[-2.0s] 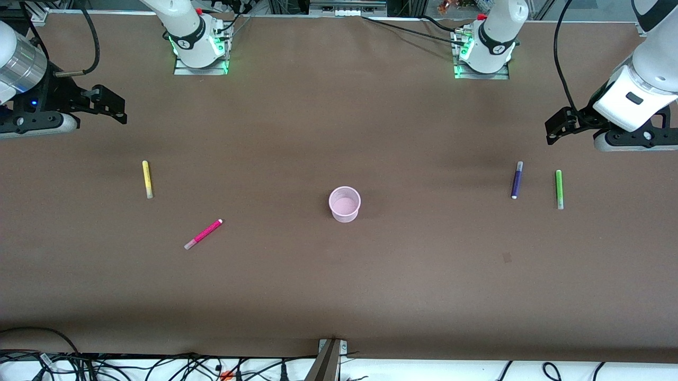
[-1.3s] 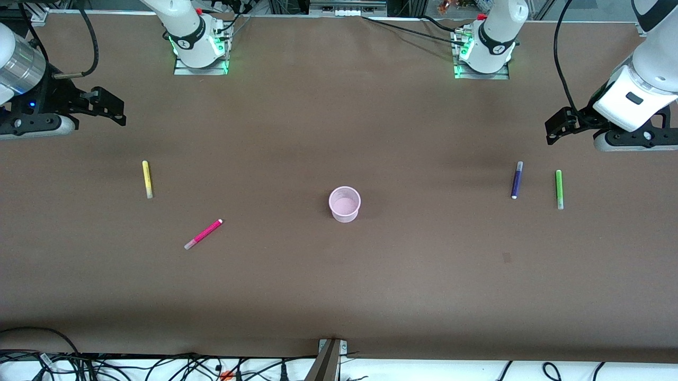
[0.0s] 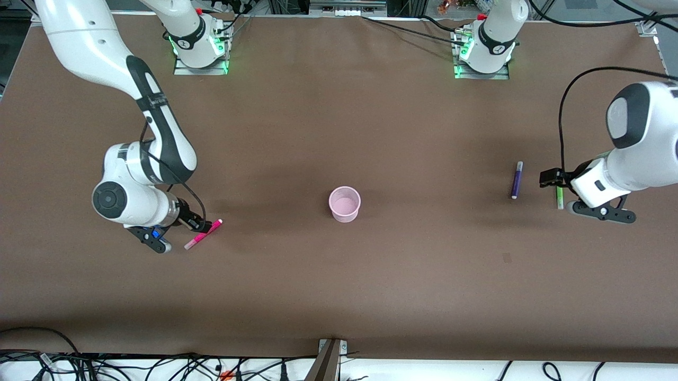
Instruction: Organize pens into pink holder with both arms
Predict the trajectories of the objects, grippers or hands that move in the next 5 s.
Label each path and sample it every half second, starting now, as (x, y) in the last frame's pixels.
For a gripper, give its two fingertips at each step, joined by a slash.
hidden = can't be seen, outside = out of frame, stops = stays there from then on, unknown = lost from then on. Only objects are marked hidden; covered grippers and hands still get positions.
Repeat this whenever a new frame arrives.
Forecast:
pink pen: (203, 234) (203, 234) (207, 232) (248, 200) (305, 183) (330, 189) (347, 196) (347, 204) stops
purple pen: (517, 180) (517, 180) (517, 180) (518, 180) (520, 181) (526, 182) (522, 185) (495, 193) (457, 194) (401, 194) (347, 211)
robot's left gripper: (542, 183)/(576, 190) (516, 189)/(546, 196) (508, 192)/(534, 199) (513, 196)/(520, 198) (513, 196)/(518, 198) (518, 195)/(523, 197) (514, 204)/(519, 207) (487, 208)/(490, 212) (452, 205)/(453, 210) (394, 202)/(394, 208) (331, 206)/(333, 213)
robot's right gripper: (186, 208)/(207, 224) (199, 221)/(213, 232) (208, 227)/(212, 230) (250, 196)/(253, 200) (309, 177)/(311, 182) (348, 182)/(350, 188) (354, 188)/(355, 193) (349, 189)/(353, 207) (305, 197)/(321, 219) (202, 185)/(231, 197) (117, 141)/(153, 142)

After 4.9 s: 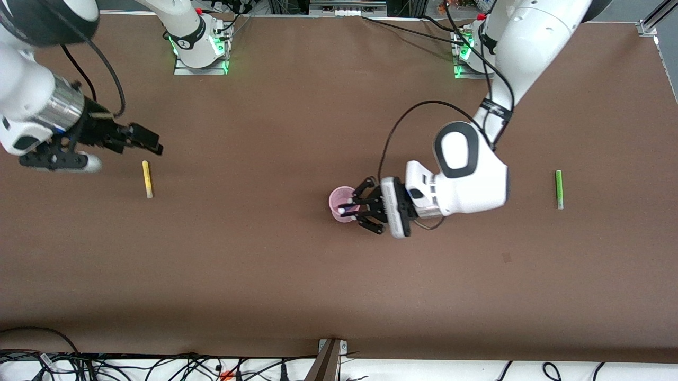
purple pen: (349, 212) (338, 209) (333, 207) (339, 204) stops
robot's left gripper: (338, 207)/(339, 214) (314, 205)/(315, 211) (321, 206)/(322, 213) (322, 196)/(327, 218) (333, 182)/(343, 214) (367, 156)/(379, 186) (435, 145)/(457, 169) (470, 160)/(506, 170) (559, 176)/(607, 177) (562, 170)/(607, 172) (567, 153)/(612, 155)
robot's right gripper: (123, 148)/(158, 150) (98, 131)/(138, 131) (87, 132)/(129, 134) stops

